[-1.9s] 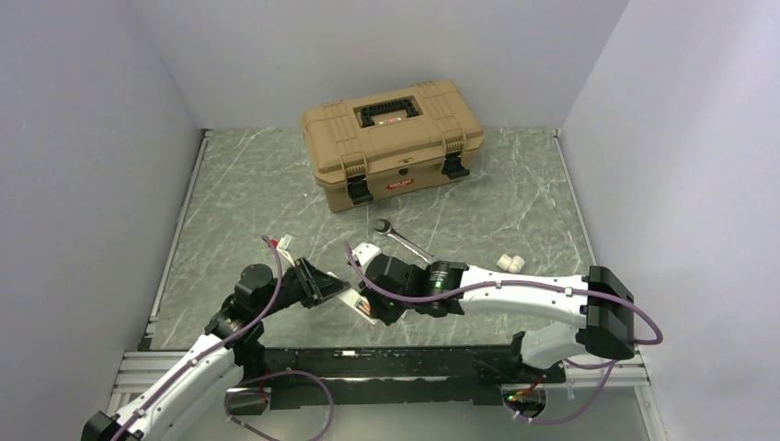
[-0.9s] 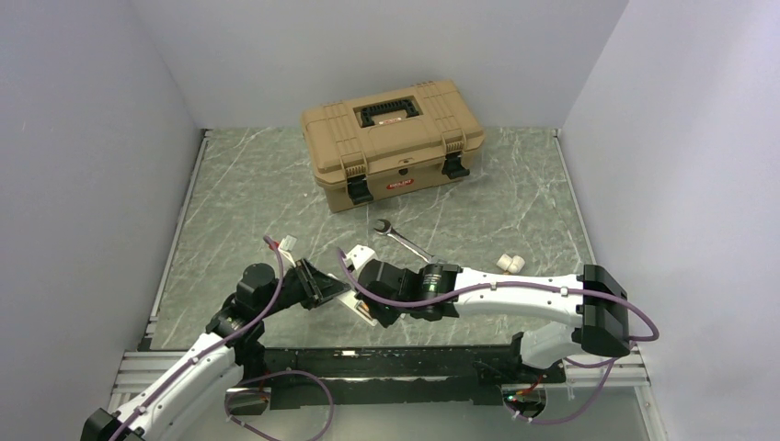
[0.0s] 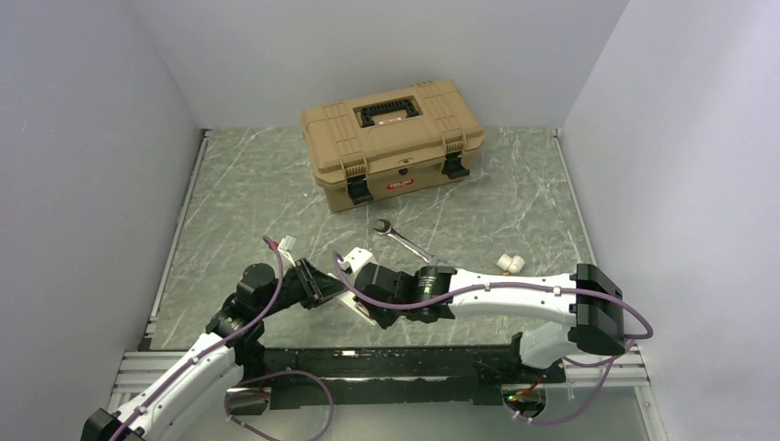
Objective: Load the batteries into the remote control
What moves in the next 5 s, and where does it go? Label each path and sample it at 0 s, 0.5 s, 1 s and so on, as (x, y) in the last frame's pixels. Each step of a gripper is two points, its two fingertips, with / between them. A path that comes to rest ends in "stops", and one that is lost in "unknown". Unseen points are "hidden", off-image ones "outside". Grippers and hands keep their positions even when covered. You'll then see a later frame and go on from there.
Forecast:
white remote control: (353, 298) (353, 298) (353, 298) (353, 299) (353, 300) (353, 301) (354, 305) (354, 314) stops
orange battery: (366, 308) (366, 309) (366, 309) (366, 310) (366, 311) (366, 312) (368, 318) (370, 329) stops
robot's left gripper: (346, 287)/(348, 284) (346, 287)/(348, 284) (346, 287)/(348, 284) (346, 288)/(349, 286) (347, 289)/(349, 286) (347, 289)/(349, 286) (348, 293)/(350, 291) (351, 301)/(353, 300) stops
robot's right gripper: (373, 313)/(374, 312) (373, 312)/(374, 311) (374, 312)/(377, 309) (373, 312)/(377, 308) (372, 313)/(377, 307) (370, 313)/(378, 305) (366, 305)/(380, 292) (365, 323)/(383, 305) (363, 327)/(380, 311) stops

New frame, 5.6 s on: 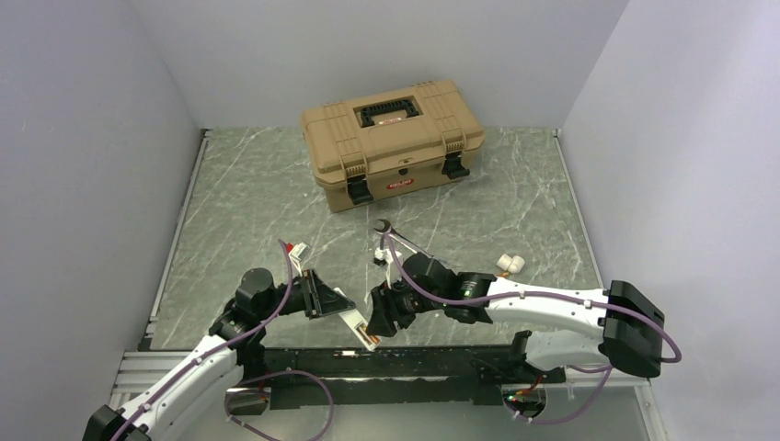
robot's right gripper: (367, 331)/(378, 321) (363, 330)/(374, 320) (363, 330)/(372, 321) (363, 329)/(371, 322) (363, 329)/(369, 323) (361, 330)/(372, 319) (375, 323)/(380, 303) (383, 329)/(382, 304) (381, 320)/(376, 301) (383, 319)/(374, 300) (384, 335)/(374, 318)

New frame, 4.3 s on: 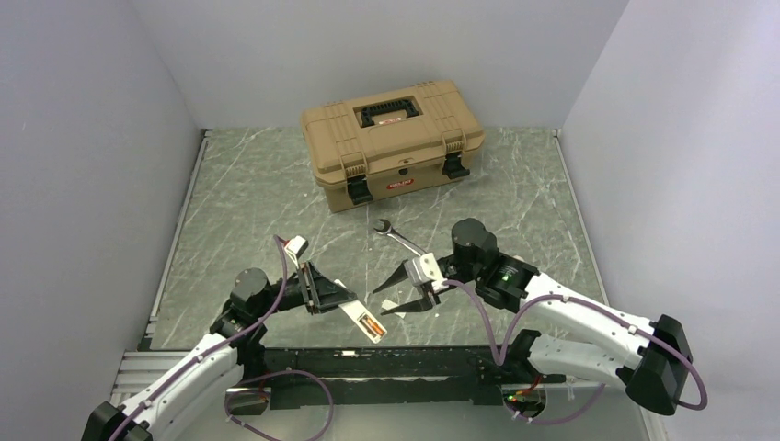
robot's right gripper: (381, 314)/(373, 295) (385, 331)/(375, 313) (383, 337)/(373, 323) (380, 339)/(371, 326) (380, 338)/(372, 327) (379, 337)/(372, 326) (377, 336)/(369, 325) (376, 335)/(368, 325) stops

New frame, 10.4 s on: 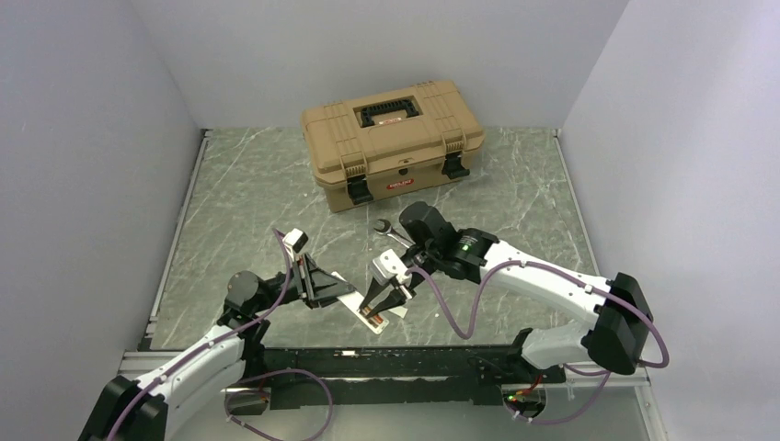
white remote control: (358, 303) (357, 320) (357, 315) stops
orange battery: (374, 317) (368, 336) (369, 330) (369, 325) stops
robot's right gripper: (367, 316)/(361, 308) (377, 312)/(372, 302) (386, 308)/(385, 287) (374, 293)/(384, 277) (365, 325)/(375, 307) (366, 323)/(373, 309) (364, 319)/(366, 315) (367, 318)/(379, 299) (437, 252)/(457, 253) (490, 265)/(507, 278) (496, 270)/(511, 284)

